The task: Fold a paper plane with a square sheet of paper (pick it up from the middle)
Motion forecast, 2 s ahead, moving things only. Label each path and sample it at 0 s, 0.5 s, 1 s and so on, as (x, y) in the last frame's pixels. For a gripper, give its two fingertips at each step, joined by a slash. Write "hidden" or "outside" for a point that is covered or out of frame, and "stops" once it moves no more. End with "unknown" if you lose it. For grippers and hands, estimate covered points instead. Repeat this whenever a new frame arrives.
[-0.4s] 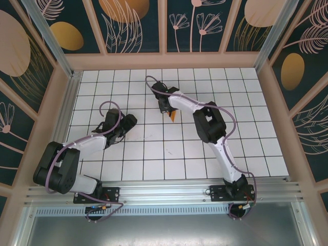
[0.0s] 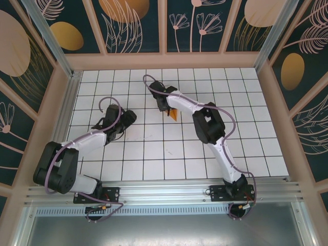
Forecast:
robot's left gripper: (124, 123)/(133, 116) (97, 106)/(113, 95) (80, 124)/(97, 115) (81, 117)/(100, 111) (85, 114)/(103, 110)
robot's right gripper: (166, 106)/(174, 104) (191, 79)/(211, 82) (235, 111)/(252, 120) (229, 109)/(246, 115) (224, 107)/(241, 111)

